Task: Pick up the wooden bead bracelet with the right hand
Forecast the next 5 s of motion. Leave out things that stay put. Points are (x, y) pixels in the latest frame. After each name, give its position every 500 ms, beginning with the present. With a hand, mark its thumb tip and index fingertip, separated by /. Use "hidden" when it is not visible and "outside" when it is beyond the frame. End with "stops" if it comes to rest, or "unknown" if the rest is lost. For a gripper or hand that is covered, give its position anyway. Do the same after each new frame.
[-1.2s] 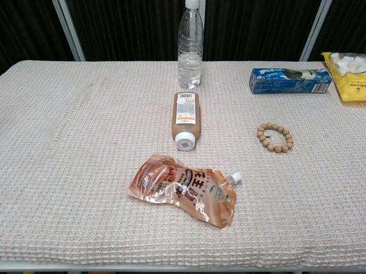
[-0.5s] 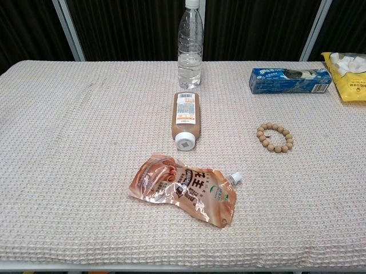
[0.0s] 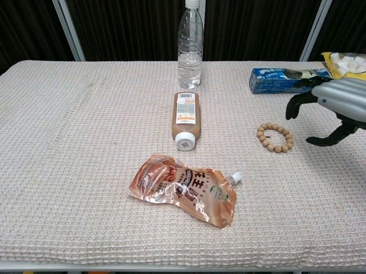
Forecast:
wooden bead bracelet: (275, 138) (275, 138) (275, 136) (277, 122) (284, 84) (287, 62) (283, 55) (289, 64) (294, 67) (297, 65) (299, 62)
five-fingered robot hand: (307, 140)/(288, 118) (295, 151)/(278, 134) (286, 149)/(277, 142) (290, 127)/(284, 122) (305, 81)/(294, 73) (327, 58)/(293, 45) (348, 9)/(288, 34) (331, 17)/(301, 43) (316, 33)/(299, 49) (314, 42)/(298, 51) (318, 46)/(296, 49)

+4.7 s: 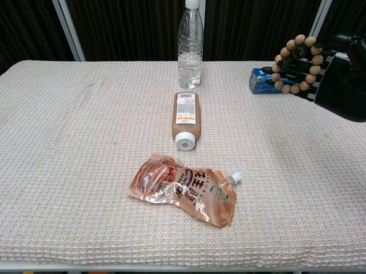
wooden bead bracelet: (298, 64) (300, 61) (299, 58) (295, 57) (296, 63) (292, 68) (289, 69) (289, 66) (297, 56) (308, 56) (324, 62)
five-fingered robot hand: (315, 44)/(298, 51) (320, 47)/(295, 47) (321, 54)/(288, 45) (319, 52)/(279, 43) (317, 49)/(286, 56) (310, 54)/(292, 68) (305, 60)/(291, 69) (303, 63)/(288, 65) (313, 60)/(265, 40) (335, 34)/(274, 31) (363, 37)/(289, 46)

